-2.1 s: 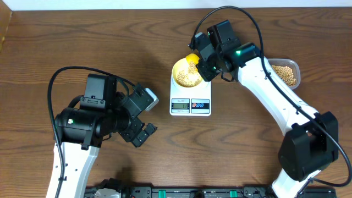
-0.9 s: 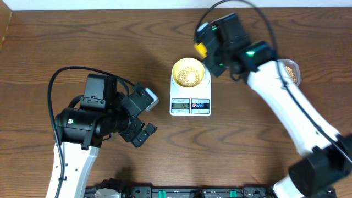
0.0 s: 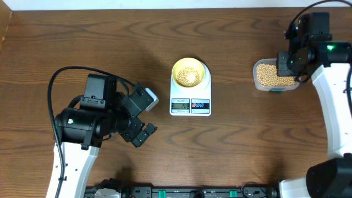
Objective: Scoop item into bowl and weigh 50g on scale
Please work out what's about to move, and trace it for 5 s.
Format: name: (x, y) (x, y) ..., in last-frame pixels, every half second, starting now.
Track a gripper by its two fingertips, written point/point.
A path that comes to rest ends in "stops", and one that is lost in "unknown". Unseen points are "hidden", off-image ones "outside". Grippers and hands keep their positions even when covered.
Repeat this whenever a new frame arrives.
yellow scoop: hidden hidden hidden hidden (276, 72) (279, 75) (283, 76) (287, 75) (289, 71) (288, 66) (271, 55)
robot's right gripper: (286, 68)/(286, 68) (285, 76)/(285, 76) (282, 79)/(282, 79) (272, 80)/(272, 80) (272, 79)/(272, 79) (275, 83)/(275, 83) (280, 85)/(280, 85) (287, 83)/(287, 83) (297, 80)/(297, 80) (294, 76)/(294, 76) (279, 67)/(279, 67)

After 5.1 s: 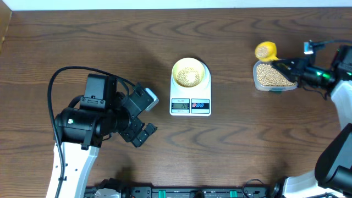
yellow scoop: (267, 53) (239, 46) (215, 51) (202, 57) (199, 60) (196, 64) (195, 66) (196, 66) (196, 65) (196, 57) (227, 34)
robot's right gripper: (273, 64)/(273, 64) (242, 56)/(242, 56) (220, 62)/(220, 62) (205, 68)/(205, 68) (199, 73)/(199, 73) (198, 76)/(198, 76) (202, 78)/(202, 78) (204, 77)/(204, 77) (203, 76)/(203, 76) (201, 69)/(201, 69) (233, 36)/(233, 36)

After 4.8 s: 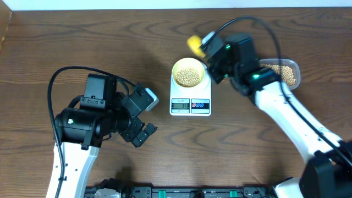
yellow scoop: (197, 47) (271, 14) (270, 39) (269, 64) (276, 77) (291, 63) hidden hidden (277, 70) (280, 74) (283, 77)
robot's right gripper: (208, 55)/(208, 55) (273, 29)/(273, 29) (275, 40)/(275, 40) (267, 71)/(267, 71) (277, 86)/(277, 86) (288, 78)/(288, 78) (285, 84)/(285, 84) (275, 85)/(275, 85) (271, 86)/(271, 86) (277, 89)/(277, 89) (283, 87)/(283, 87)

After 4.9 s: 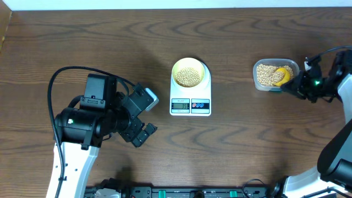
yellow scoop: (282, 77) (285, 75) (288, 73) (277, 70) (244, 63) (217, 58) (205, 61) (204, 62) (202, 64) (202, 61) (201, 59)
robot's right gripper: (282, 87)/(282, 87) (291, 86)/(291, 86) (295, 85)/(295, 85) (284, 82)/(284, 82) (249, 75)/(249, 75) (220, 71)/(220, 71) (209, 72)/(209, 72) (207, 76)/(207, 76) (207, 75)/(207, 75) (208, 72)/(208, 72) (206, 70)/(206, 70)

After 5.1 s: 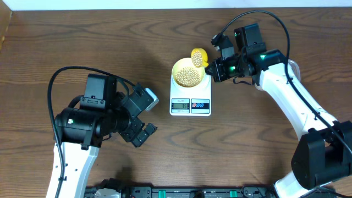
robot's right gripper: (206, 70)/(206, 70) (206, 72)/(206, 72) (204, 71)/(204, 71) (206, 70)/(206, 70) (210, 67)/(210, 67) (212, 68)/(212, 68) (201, 75)/(201, 75) (205, 74)/(205, 74) (202, 74)/(202, 74) stops

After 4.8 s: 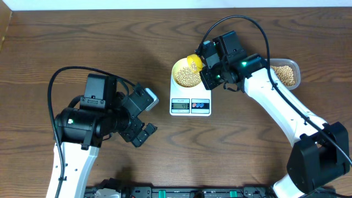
yellow scoop: (195, 64) (195, 64) (194, 64) (194, 64) (194, 64) (194, 64) (195, 64) (194, 64) (202, 60) (249, 61) (287, 62)
robot's right gripper: (202, 76)/(202, 76) (201, 76)/(201, 76) (200, 75)/(200, 75) (200, 76)/(200, 76) (201, 75)/(201, 75) (200, 76)/(200, 76) (201, 76)/(201, 76) (201, 76)/(201, 76) (210, 71)/(210, 71) (259, 75)/(259, 75) (287, 81)/(287, 81)

